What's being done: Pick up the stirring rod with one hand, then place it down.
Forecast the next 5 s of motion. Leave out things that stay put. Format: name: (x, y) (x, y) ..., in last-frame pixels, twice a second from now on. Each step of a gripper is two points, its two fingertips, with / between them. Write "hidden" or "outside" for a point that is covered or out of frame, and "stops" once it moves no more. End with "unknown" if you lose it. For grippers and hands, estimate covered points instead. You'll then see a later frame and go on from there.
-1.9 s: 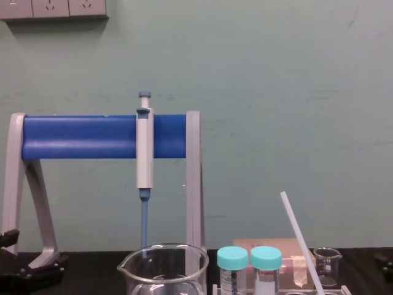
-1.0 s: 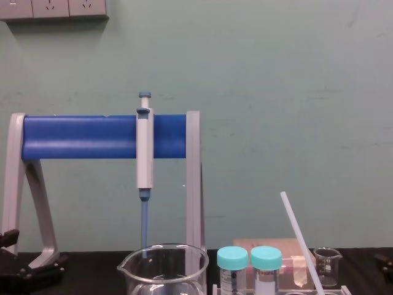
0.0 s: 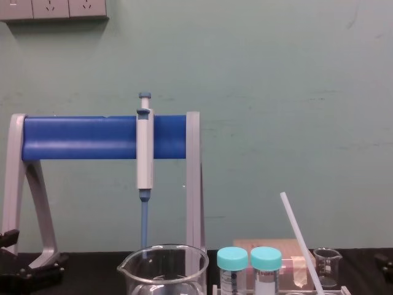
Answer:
white stirring rod: (313, 272) (313, 272) (313, 272) (313, 272) (313, 272) (313, 272) (313, 272) (315, 271) (317, 267) (317, 258) (316, 212)
right gripper: (377, 261)/(392, 256) (369, 246)/(392, 240) (342, 231)/(373, 224) (304, 219)/(340, 210) (279, 225)/(314, 214) (274, 228)/(309, 217) (276, 227)/(308, 218) (285, 225)/(305, 219) (292, 219)/(303, 217) (294, 210)/(305, 208) (298, 160)/(309, 158)

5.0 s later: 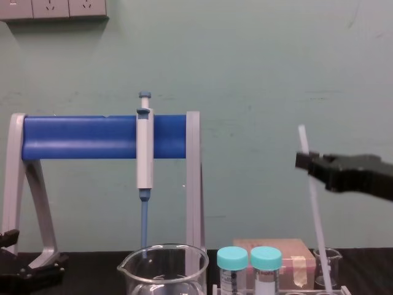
white stirring rod: (316, 212) (324, 141) (326, 134) (329, 128) (329, 126) (327, 127) (325, 129) (327, 135) (328, 142) (329, 172) (329, 202)
right gripper: (298, 160)/(309, 158) (311, 91)/(325, 90) (314, 84)/(328, 83) (317, 77)/(332, 75) (317, 75)/(332, 74) (315, 76)/(330, 75) (313, 78)/(328, 77) (314, 84)/(329, 83) (315, 90)/(330, 89) (314, 119)/(328, 118) (312, 148)/(326, 147)

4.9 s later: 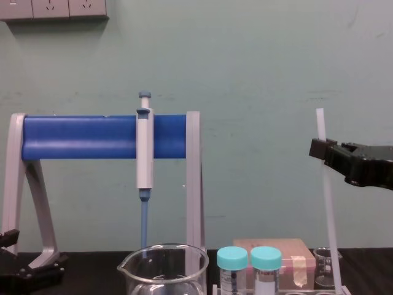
white stirring rod: (329, 202) (327, 206) (324, 227) (322, 238) (320, 245) (320, 255) (321, 264) (318, 264) (316, 270) (317, 272) (318, 273)
right gripper: (312, 147)/(326, 146) (311, 152)/(325, 151) (308, 174)/(321, 173) (307, 185)/(321, 184) (307, 192)/(320, 191) (306, 203)/(320, 201) (306, 213)/(319, 211) (304, 214)/(316, 211) (295, 215)/(319, 208) (313, 201)/(352, 195) (336, 195)/(385, 191)

